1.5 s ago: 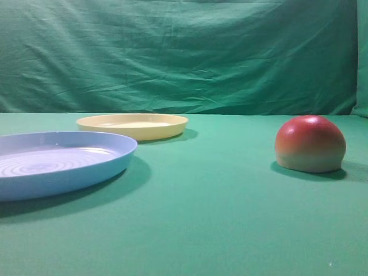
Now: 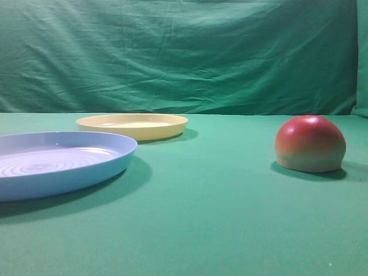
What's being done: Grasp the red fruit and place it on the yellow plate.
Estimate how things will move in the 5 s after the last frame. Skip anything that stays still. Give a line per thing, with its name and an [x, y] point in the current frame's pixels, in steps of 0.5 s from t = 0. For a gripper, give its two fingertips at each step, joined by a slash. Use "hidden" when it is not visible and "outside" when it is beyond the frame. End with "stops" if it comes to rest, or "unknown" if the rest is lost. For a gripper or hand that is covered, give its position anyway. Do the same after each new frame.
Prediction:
red fruit: [311, 144] [311, 144] [311, 144] [311, 144] [311, 144] [311, 144] [301, 140] [240, 116] [178, 91] [136, 89] [130, 115]
black robot gripper: outside outside outside outside outside outside [271, 149]/[317, 134] [216, 124]/[254, 112] [161, 98]/[191, 89] [123, 86]/[155, 77] [116, 93]/[161, 82]

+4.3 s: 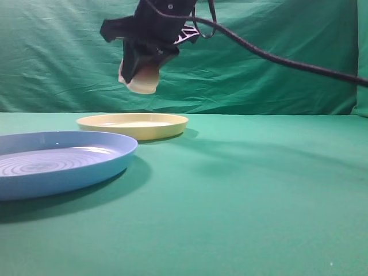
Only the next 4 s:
red fruit: [139, 76] [130, 114] stops
black robot gripper: [127, 82]/[151, 75] [116, 93]/[161, 81] outside outside outside outside outside outside outside

